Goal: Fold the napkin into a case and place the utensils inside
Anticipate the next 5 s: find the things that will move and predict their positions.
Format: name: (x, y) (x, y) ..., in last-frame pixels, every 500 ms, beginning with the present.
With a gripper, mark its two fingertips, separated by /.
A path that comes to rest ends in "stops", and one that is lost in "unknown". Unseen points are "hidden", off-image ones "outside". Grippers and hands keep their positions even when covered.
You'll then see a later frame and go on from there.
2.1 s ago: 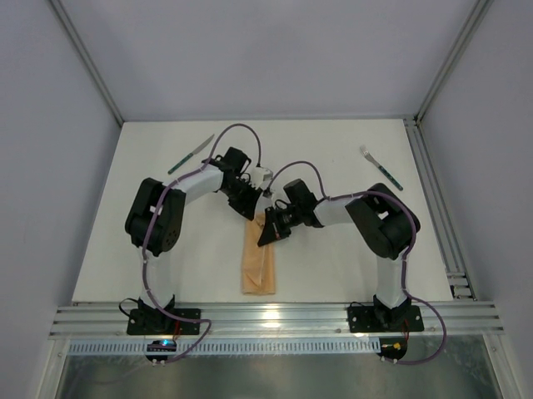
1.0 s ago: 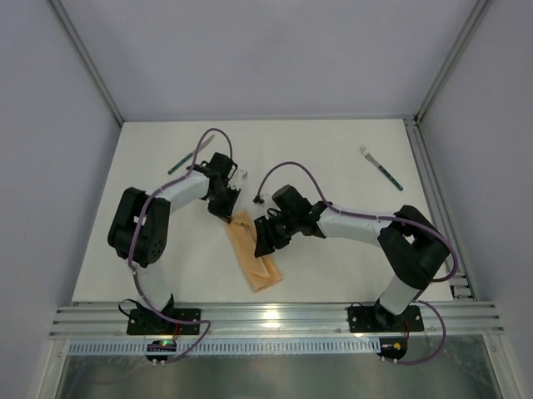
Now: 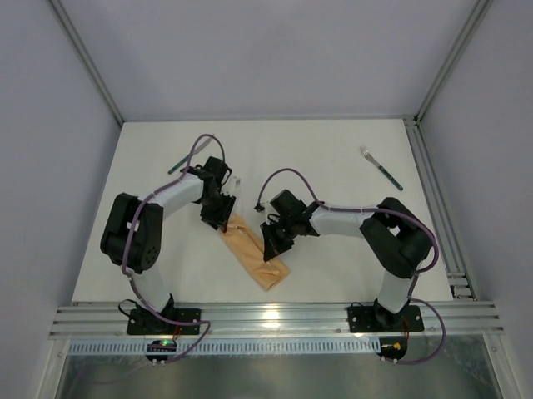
folded orange napkin: (253, 253) (257, 248) (261, 245) (262, 242) (262, 239) (262, 238) (262, 238) (261, 238) stops
robot's left gripper: (219, 228)/(225, 230) (217, 210)/(225, 216) (228, 213)/(236, 221) (231, 222)/(232, 222) (229, 222)/(229, 222) (229, 219)/(229, 219) (228, 220)/(229, 221) (226, 219)/(228, 221) (223, 216)/(229, 220) (228, 213)/(233, 216) (230, 215)/(235, 218)
robot's right gripper: (265, 259)/(265, 259) (267, 250)/(267, 250) (274, 247)/(275, 247) (279, 243)/(279, 243) (282, 239)/(283, 238) (275, 224)/(280, 221) (255, 218)/(255, 218) (236, 222)/(236, 222) (241, 229)/(241, 229) stops

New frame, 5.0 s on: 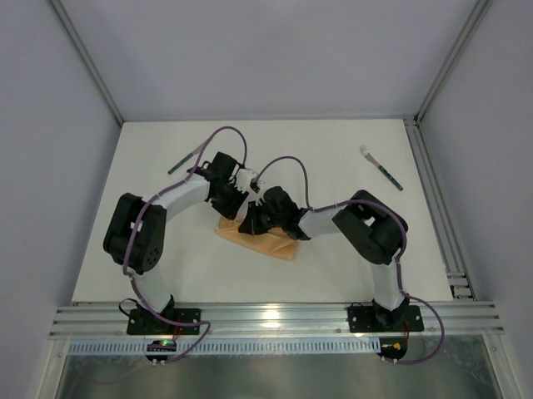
robot's left gripper: (230, 215)/(235, 218) (226, 221)/(231, 225) (230, 217)/(236, 221) (231, 216)/(237, 221) (233, 216)/(234, 217) (231, 212)/(235, 216) (233, 211)/(236, 214) (235, 215)/(235, 215) (235, 215)/(235, 215) (233, 227)/(233, 227) (228, 223)/(228, 223)

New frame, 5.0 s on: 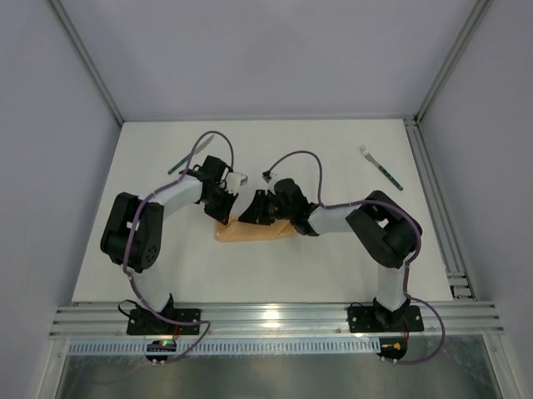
folded orange napkin: (256, 229) (257, 230) (256, 230) (255, 229) (254, 226) (253, 223) (252, 219) stops
robot's left gripper: (228, 223)/(228, 223) (230, 224)/(230, 224) (230, 224)/(230, 224) (230, 224)/(230, 224) (229, 224)/(229, 224) (220, 222)/(222, 224) (218, 222)/(218, 222) (220, 215)/(224, 217) (219, 216)/(225, 219) (221, 209)/(226, 212) (224, 207)/(224, 207)
robot's right gripper: (239, 220)/(242, 220) (231, 233)/(235, 235) (228, 232)/(231, 233) (228, 229)/(228, 229) (226, 223)/(226, 223) (227, 220)/(227, 220) (226, 218)/(226, 218) (227, 217)/(227, 217) (227, 217)/(227, 217) (227, 216)/(227, 216) (225, 212)/(225, 212)

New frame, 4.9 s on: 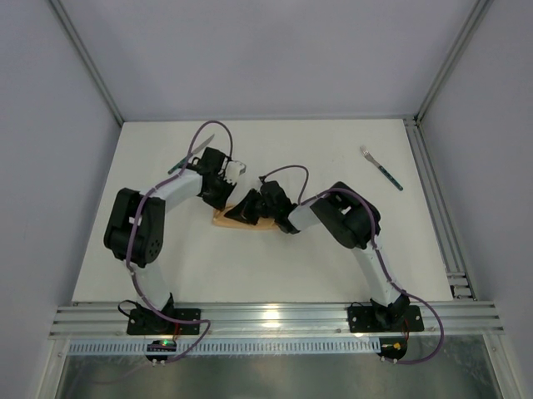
folded orange napkin: (252, 217) (249, 212) (249, 210) (250, 209) (251, 208) (251, 207) (251, 207) (250, 204) stops
robot's left gripper: (224, 209)/(224, 209) (224, 207)/(224, 207) (224, 206)/(224, 206) (221, 205)/(221, 206) (220, 206)/(220, 206) (221, 206)/(221, 206) (221, 206)/(221, 206) (220, 206)/(220, 206) (218, 205)/(219, 205) (223, 193)/(229, 197) (249, 191)/(253, 194)
robot's right gripper: (227, 215)/(227, 215) (223, 208)/(223, 208) (224, 205)/(224, 205) (225, 204)/(225, 204) (233, 198)/(233, 198) (264, 193)/(270, 194) (280, 207)/(292, 206) (284, 207)/(284, 207) (282, 199)/(282, 199) stops

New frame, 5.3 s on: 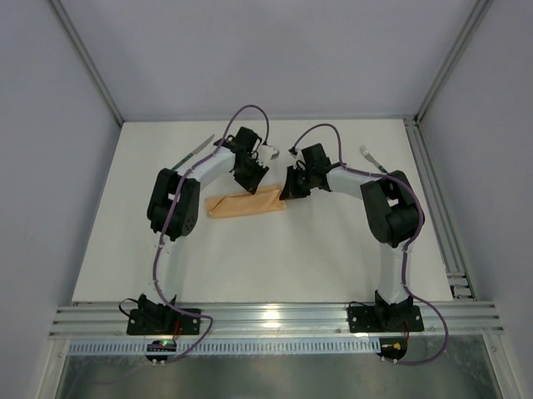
robot's left gripper: (252, 190)/(255, 193) (256, 196)/(256, 196) (255, 199)/(255, 199) (249, 187)/(251, 189) (254, 204)/(255, 204) (249, 206)/(250, 206) (249, 205)/(250, 205) (249, 205)/(250, 205) (249, 204)/(251, 205) (257, 205)/(265, 219) (251, 205)/(256, 219)
robot's right gripper: (281, 199)/(281, 199) (279, 195)/(279, 195) (279, 194)/(279, 194) (279, 194)/(279, 194) (279, 194)/(279, 194) (277, 194)/(281, 195) (281, 194)/(287, 194) (263, 194)/(263, 194) (271, 197)/(271, 197) stops

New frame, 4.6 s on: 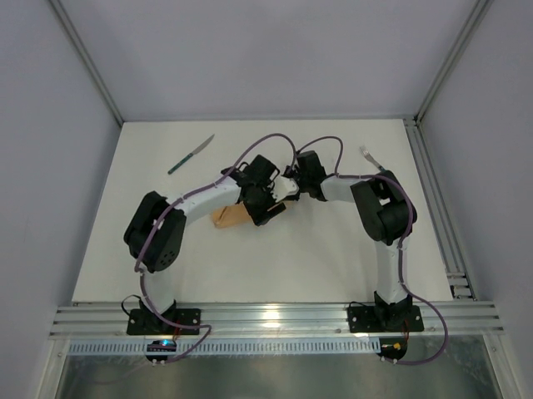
folded orange napkin: (251, 208) (252, 209) (252, 206) (251, 206) (246, 213) (242, 218) (240, 222) (241, 223) (241, 224) (240, 227) (240, 232)
robot's left gripper: (257, 207)/(265, 223) (251, 206)/(256, 219) (254, 212)/(255, 213) (256, 211)/(256, 211) (250, 217)/(250, 217) (246, 220)/(246, 220) (246, 223)/(246, 223) (247, 223)/(247, 223) (246, 224)/(246, 224) (237, 207)/(240, 212) (216, 200)/(221, 205)
robot's right gripper: (270, 196)/(270, 196) (269, 196)/(269, 196) (269, 194)/(269, 194) (276, 183)/(279, 185) (298, 185)/(305, 178) (273, 222)/(273, 205) (263, 225)/(261, 209) (258, 225)/(255, 210) (258, 220)/(258, 219) (258, 225)/(258, 225) (255, 233)/(255, 233)

